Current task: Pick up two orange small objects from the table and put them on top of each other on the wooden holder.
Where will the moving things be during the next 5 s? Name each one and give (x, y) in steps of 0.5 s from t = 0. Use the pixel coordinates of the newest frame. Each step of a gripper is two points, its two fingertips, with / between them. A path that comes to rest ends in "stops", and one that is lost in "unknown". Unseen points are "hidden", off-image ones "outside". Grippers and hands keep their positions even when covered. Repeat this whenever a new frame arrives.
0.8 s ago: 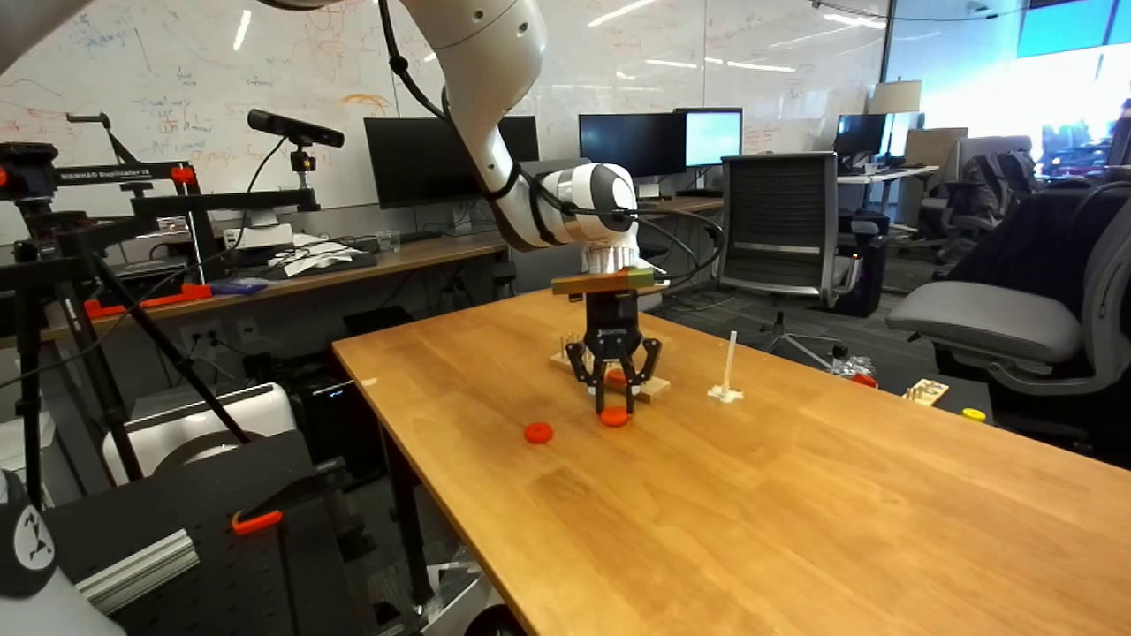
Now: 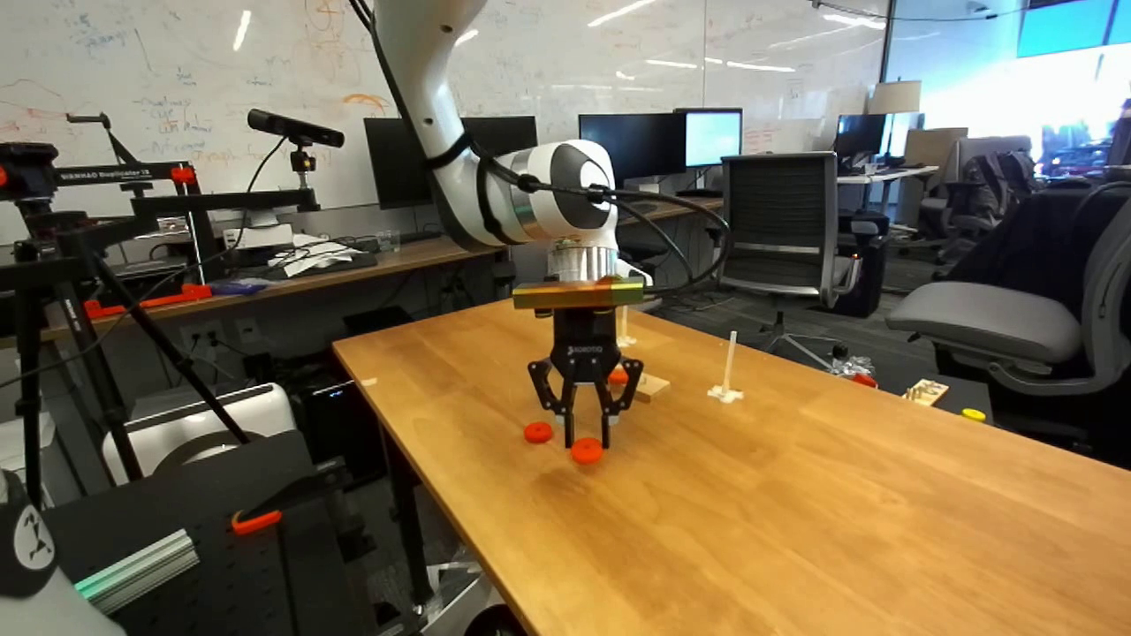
orange ring: (587, 450) (574, 378) (567, 311) (574, 275) (581, 267) (584, 268) (590, 272) (616, 298) (626, 311) (623, 321) (621, 332)
gripper: (604, 445)/(572, 445) (599, 386)/(562, 383) (582, 313)/(550, 308) (599, 266)/(568, 261) (599, 269)/(570, 265) (586, 270)/(558, 266) (608, 270)/(582, 266) (634, 300)/(611, 296) (642, 311)/(620, 306) (638, 319)/(615, 314) (635, 332)/(614, 327)

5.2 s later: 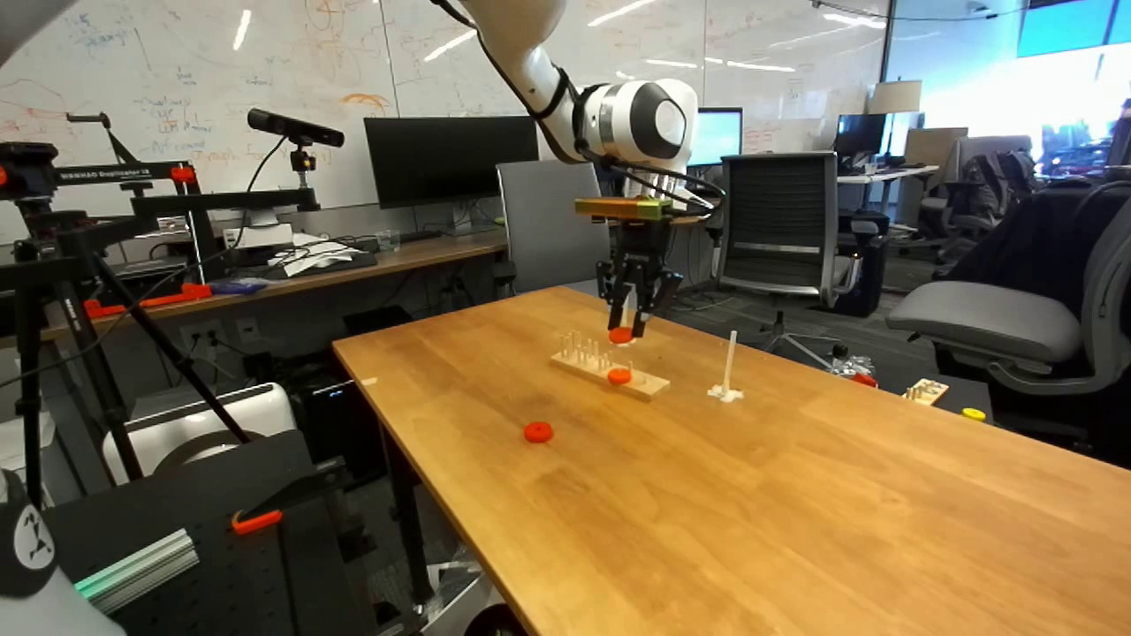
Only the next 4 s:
orange ring: (620, 336) (620, 346) (622, 356) (620, 359) (619, 363) stops
gripper: (635, 336)/(614, 331) (634, 346)/(615, 340) (636, 357)/(617, 351) (634, 360)/(616, 355) (631, 363)/(613, 358) (634, 368)/(616, 363) (634, 372)/(614, 366) (644, 367)/(605, 356) (688, 323)/(641, 315)

